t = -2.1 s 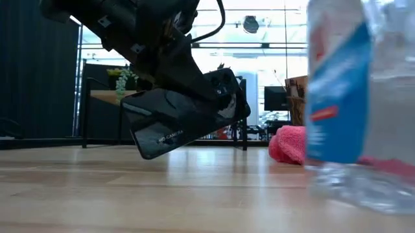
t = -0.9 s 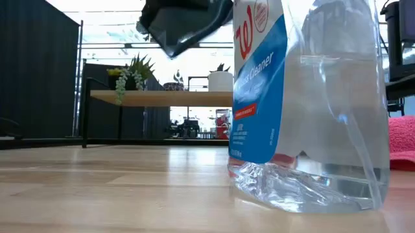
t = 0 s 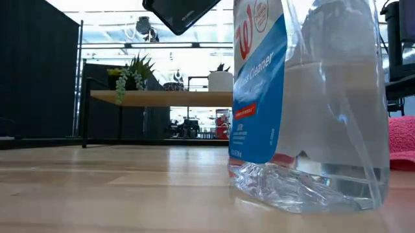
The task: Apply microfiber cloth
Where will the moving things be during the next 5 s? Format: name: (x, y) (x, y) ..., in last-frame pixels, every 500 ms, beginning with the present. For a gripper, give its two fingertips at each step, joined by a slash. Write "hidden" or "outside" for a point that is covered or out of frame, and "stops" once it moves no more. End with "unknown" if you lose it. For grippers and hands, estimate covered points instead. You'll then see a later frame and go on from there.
black smartphone: (189, 8) (189, 8) (185, 7) (182, 6) (182, 6) (182, 6) (182, 6) (207, 6) (219, 6) (215, 3) (204, 3)
glass cleaner spray bottle: (309, 100) (309, 100) (309, 100) (309, 100) (308, 100) (306, 100) (304, 100) (300, 101) (301, 102) (294, 102) (289, 99)

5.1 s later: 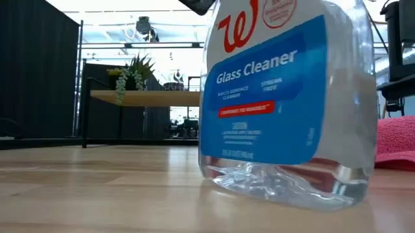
black smartphone: (202, 3) (196, 2) hidden hidden (367, 9) (358, 8) hidden hidden hidden hidden hidden

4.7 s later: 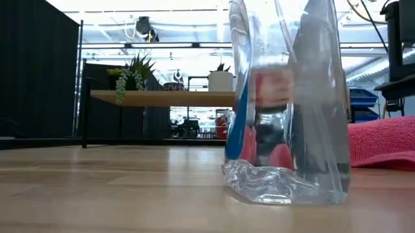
black smartphone: hidden hidden (187, 6) (204, 5) (213, 5) (218, 5) (224, 5) (217, 11) (199, 42) (161, 67) (114, 76)
left gripper: outside outside outside outside outside outside outside outside (209, 49)/(196, 55) (185, 57)/(172, 62) (145, 72)/(132, 72)

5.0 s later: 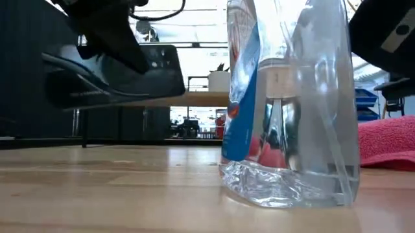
black smartphone: (114, 76) (117, 73) (120, 70) (125, 69) (138, 71) (147, 73) hidden hidden hidden hidden hidden
glass cleaner spray bottle: (290, 99) (255, 96) (219, 92) (191, 89) stops
pink microfiber cloth: (347, 145) (347, 145) (347, 145) (346, 145) (343, 147) (341, 148) hidden hidden (224, 4) hidden hidden
left gripper: (145, 72)/(132, 72) (150, 68)/(136, 70) (154, 65)/(140, 67) (160, 62)/(145, 65) (174, 62)/(158, 66) (182, 61)/(166, 66) outside outside outside outside outside
right gripper: outside outside outside (334, 103)/(324, 105) (337, 139)/(325, 132) (338, 161)/(326, 149) outside outside outside outside outside

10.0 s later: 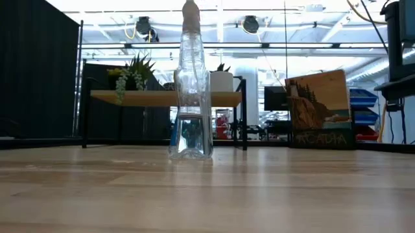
black smartphone: hidden hidden hidden hidden hidden (97, 126) (88, 130) (77, 135) (77, 135) (81, 131) (99, 131)
left gripper: outside outside outside outside outside (115, 126)/(122, 116) (101, 131)/(111, 122) (83, 139)/(100, 131) (81, 140)/(100, 132) (88, 136)/(104, 128) (115, 135)/(125, 127)

